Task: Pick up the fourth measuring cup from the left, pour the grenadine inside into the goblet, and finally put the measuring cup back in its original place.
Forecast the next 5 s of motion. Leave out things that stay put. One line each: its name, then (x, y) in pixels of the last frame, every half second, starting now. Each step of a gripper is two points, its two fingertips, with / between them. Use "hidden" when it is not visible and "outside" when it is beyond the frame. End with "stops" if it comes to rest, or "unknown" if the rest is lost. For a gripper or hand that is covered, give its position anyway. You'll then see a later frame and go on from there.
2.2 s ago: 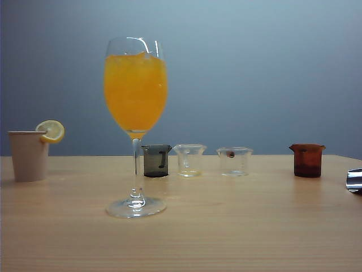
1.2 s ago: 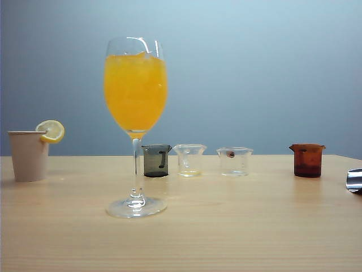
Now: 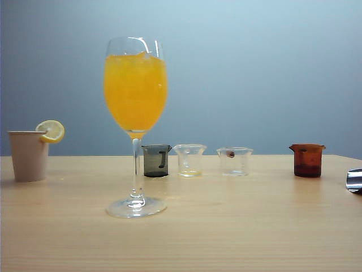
robot's right gripper: outside (359, 38)/(360, 38) (347, 86)/(349, 86) (331, 137)/(333, 137) (299, 136)/(332, 140) (298, 152)/(338, 155) (291, 150)/(329, 153) (289, 155)/(325, 159) (286, 160)/(322, 164) (285, 162)/(320, 166) (293, 166)/(314, 168)

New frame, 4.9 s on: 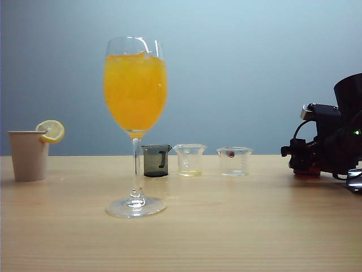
amber measuring cup: (307, 159) (306, 154) (304, 130) (301, 86) (276, 48) (236, 34) (203, 20) (182, 16) (183, 22) (175, 26) (170, 26)
robot's right gripper: (292, 166)/(314, 168) (293, 166)/(313, 168) (290, 143)/(310, 146) (287, 94)/(307, 97) (259, 55)/(279, 61) (214, 44)/(234, 53) (185, 27)/(206, 33) (168, 27)/(190, 29) (167, 34)/(188, 31) (160, 39)/(181, 36) (156, 41)/(176, 37)

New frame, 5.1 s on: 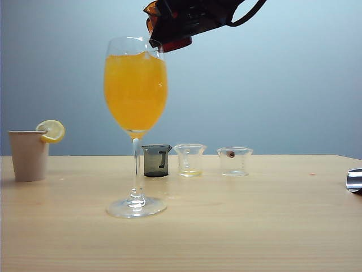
amber measuring cup: (169, 26) (166, 25) (161, 23) (160, 24) (160, 27) (155, 24) (155, 25) (154, 25) (151, 26) (151, 23) (151, 20)
robot's right gripper: (156, 40)/(176, 35) (154, 40)/(172, 33) (153, 42)/(167, 29) (155, 44)/(166, 28) (156, 48)/(167, 31) (151, 47)/(163, 30) (153, 50)/(163, 30) (149, 52)/(156, 29) (151, 54)/(157, 31) (151, 52)/(158, 29) (151, 45)/(158, 21)

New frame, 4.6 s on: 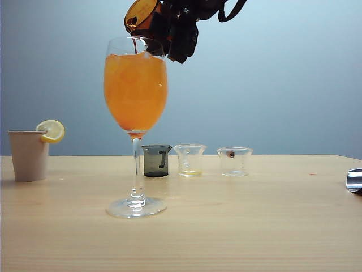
amber measuring cup: (150, 23) (151, 19) (152, 18) (152, 18) (152, 17) (151, 17) (151, 14) stops
robot's right gripper: (150, 48)/(157, 25) (151, 44)/(158, 21) (152, 45)/(157, 20) (153, 45)/(157, 20) (153, 45)/(156, 19) (154, 45)/(155, 18) (153, 40)/(154, 13) (154, 41)/(154, 13) (154, 40)/(153, 12) stops

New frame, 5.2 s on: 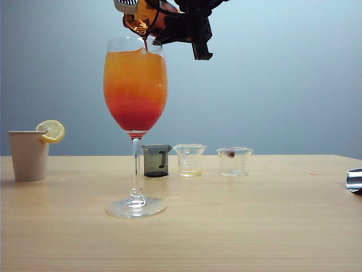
amber measuring cup: (152, 13) (149, 14) (149, 14) (149, 12) (142, 8) (138, 6) (138, 6) (139, 7) (139, 8) (139, 8) (141, 12)
robot's right gripper: (156, 39)/(151, 9) (153, 37)/(146, 7) (155, 37)/(145, 7) (154, 32)/(144, 1) (146, 26)/outside (142, 25)/outside (144, 25)/outside (145, 28)/outside stops

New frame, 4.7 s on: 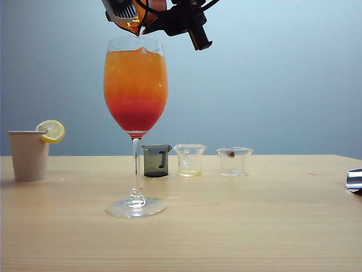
amber measuring cup: (139, 8) (142, 15) (145, 17) (154, 11) (205, 4) (269, 7) (283, 58) (294, 96) (302, 119) (293, 124) (284, 137)
robot's right gripper: (145, 28)/outside (144, 29)/outside (151, 39)/(142, 9) (153, 39)/(152, 10) (201, 16)/(218, 1) (255, 18)/(276, 10) (285, 73)/(307, 66) (280, 109)/(301, 104) (290, 126)/(311, 123) (281, 130)/(300, 127) (272, 142)/(291, 141)

